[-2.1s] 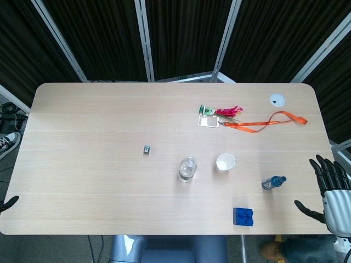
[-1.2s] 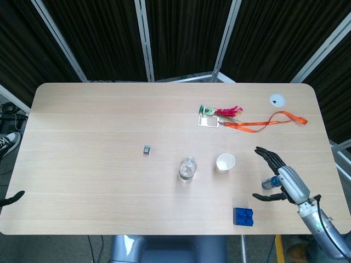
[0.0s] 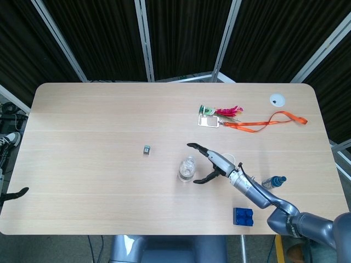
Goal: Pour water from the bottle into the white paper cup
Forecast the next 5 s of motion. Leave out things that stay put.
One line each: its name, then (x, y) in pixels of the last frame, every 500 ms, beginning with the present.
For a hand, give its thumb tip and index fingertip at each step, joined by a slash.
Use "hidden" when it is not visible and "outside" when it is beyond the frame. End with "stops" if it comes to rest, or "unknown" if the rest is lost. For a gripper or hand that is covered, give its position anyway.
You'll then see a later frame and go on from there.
clear plastic water bottle: (187, 169) (187, 169) (187, 169) (187, 169) (190, 166) (211, 144) (243, 138) (255, 146) (258, 147) stops
left robot hand: (28, 188)/(12, 144) (29, 189)/(13, 144) (29, 189)/(13, 144) (30, 189)/(13, 145) (31, 191)/(17, 148) (31, 191)/(20, 149) (33, 192)/(22, 149) (35, 192)/(25, 150) stops
right robot hand: (194, 181)/(187, 145) (188, 184)/(182, 149) (183, 183)/(179, 153) (181, 181)/(178, 161) (182, 175)/(182, 162) (201, 153)/(202, 139) (233, 147)/(235, 132) (248, 156)/(246, 138) (253, 157)/(248, 140) (256, 156)/(250, 139) (257, 156)/(252, 140)

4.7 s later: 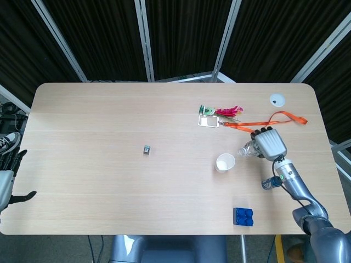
clear plastic water bottle: (259, 146) (260, 146) (261, 145) (261, 144) (261, 143) (262, 142) (261, 142) (258, 141) (249, 139) (231, 145) (205, 165)
right robot hand: (257, 156)/(252, 139) (257, 156)/(252, 140) (257, 155)/(252, 140) (256, 155)/(250, 139) (256, 155)/(250, 139) (256, 154)/(250, 139) (256, 154)/(250, 138) (253, 151)/(249, 135) (241, 147)/(242, 131) (220, 155)/(221, 139) (196, 177)/(195, 162)

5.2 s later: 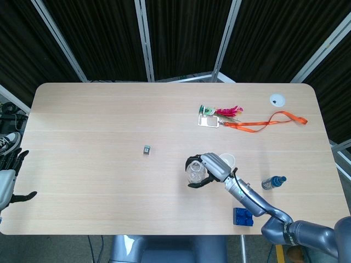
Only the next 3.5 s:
clear plastic water bottle: (196, 173) (190, 179) (191, 180) (194, 180) (197, 181) stops
left robot hand: (37, 192)/(29, 151) (37, 192)/(30, 151) (37, 192)/(30, 151) (37, 193)/(30, 151) (38, 194)/(31, 152) (38, 196)/(31, 153) (32, 193)/(19, 152) (30, 192)/(11, 152)
right robot hand: (188, 185)/(186, 170) (184, 191)/(181, 175) (185, 192)/(182, 175) (188, 193)/(182, 171) (196, 195)/(185, 159) (213, 193)/(200, 157) (251, 181)/(246, 143) (278, 172)/(285, 130)

